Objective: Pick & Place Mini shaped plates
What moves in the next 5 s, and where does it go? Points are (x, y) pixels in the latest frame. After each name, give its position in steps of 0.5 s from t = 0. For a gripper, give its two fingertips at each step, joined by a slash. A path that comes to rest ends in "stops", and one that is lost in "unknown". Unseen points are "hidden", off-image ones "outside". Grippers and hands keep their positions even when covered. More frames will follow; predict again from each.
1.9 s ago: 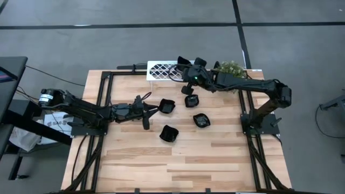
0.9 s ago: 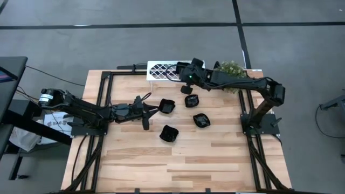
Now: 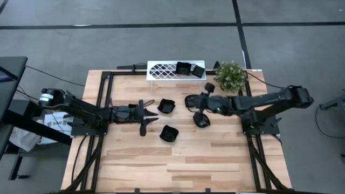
robot's left gripper: (158, 116)/(158, 119) (159, 128)/(158, 131) (166, 134)/(165, 139) (163, 135)/(162, 139) (164, 136)/(162, 140) (167, 136)/(165, 140) (166, 137)/(164, 141) (164, 136)/(163, 140) (164, 137)/(163, 140) (164, 137)/(164, 138) (165, 136)/(165, 136)
robot's right gripper: (190, 98)/(191, 95) (192, 111)/(192, 109) (192, 112)/(193, 110) (192, 114)/(193, 112) stops

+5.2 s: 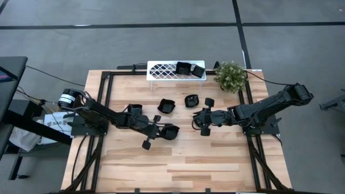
black square mini bowl: (170, 131) (169, 112) (173, 80) (182, 63) (183, 66) stops
robot's left gripper: (165, 136)/(165, 136) (166, 119)/(166, 119) (170, 87)/(170, 87) (179, 73)/(179, 73) (179, 75)/(179, 76) (178, 74)/(179, 76) (176, 71)/(176, 73) (175, 73)/(175, 74) (163, 109)/(163, 112) (165, 111)/(165, 114) (165, 112)/(165, 115)

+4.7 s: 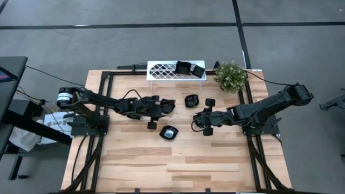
robot's left gripper: (165, 112)/(165, 116) (165, 111)/(165, 114) (165, 112)/(164, 114) (165, 112)/(165, 115) (165, 112)/(165, 112) (166, 108)/(166, 108) (167, 113)/(167, 113) (169, 117)/(168, 117) stops
robot's right gripper: (196, 117)/(196, 114) (196, 117)/(196, 114) (196, 117)/(196, 114) (196, 117)/(196, 114) (196, 117)/(196, 114) (196, 117)/(196, 114) (191, 107)/(192, 105) (180, 102)/(180, 100) (173, 102)/(173, 99) (172, 105)/(172, 102) (173, 106)/(173, 103)

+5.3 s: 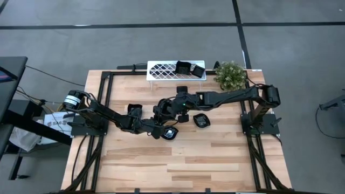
black square mini bowl: (168, 110) (168, 110) (168, 109) (168, 109) (169, 107) (170, 101) (174, 84) (185, 63) (184, 64) (183, 67) (183, 67)
robot's left gripper: (168, 119)/(168, 119) (168, 118)/(168, 118) (168, 116)/(168, 116) (168, 116)/(168, 116) (168, 115)/(169, 116) (165, 107)/(166, 110) (152, 102)/(153, 105) stops
robot's right gripper: (173, 107)/(173, 101) (173, 106)/(173, 100) (173, 103)/(173, 102) (173, 102)/(173, 102) (172, 101)/(172, 101) (174, 97)/(174, 97) (178, 75)/(178, 75) (190, 57)/(190, 57) (189, 59)/(189, 59) (188, 60)/(190, 57) (190, 60)/(191, 57)

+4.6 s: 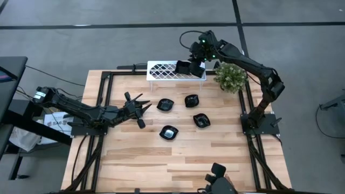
robot's left gripper: (150, 102)/(151, 105) (150, 105)/(151, 107) (144, 116)/(145, 118) (142, 119)/(143, 123) (139, 117)/(140, 122) (138, 114)/(140, 118) (145, 117)/(146, 122) (148, 121)/(149, 127) (146, 116)/(147, 121) (143, 113)/(145, 117) (140, 114)/(142, 119)
robot's right gripper: (188, 60)/(190, 56) (188, 67)/(189, 64) (186, 100)/(187, 96) (190, 124)/(190, 120) stops

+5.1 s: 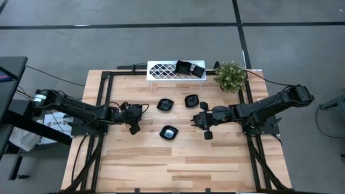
black square mini bowl: (135, 112) (135, 112) (134, 112) (134, 112) (135, 111) (138, 108) (142, 105) (146, 109) (150, 113) (153, 116) (153, 116)
robot's left gripper: (139, 115)/(141, 119) (137, 115)/(139, 120) (138, 116)/(139, 119) (139, 117)/(139, 117) (140, 116)/(140, 116) (140, 112)/(140, 112) (147, 112)/(147, 112) (152, 119)/(152, 119) (155, 122)/(155, 122) stops
robot's right gripper: (191, 125)/(190, 122) (191, 125)/(190, 122) (191, 125)/(190, 122) (191, 125)/(190, 122) (191, 125)/(190, 122) (191, 125)/(190, 122) (187, 120)/(187, 117) (174, 113)/(174, 109) (160, 108)/(160, 104) (158, 109)/(157, 104) (157, 112)/(156, 104)

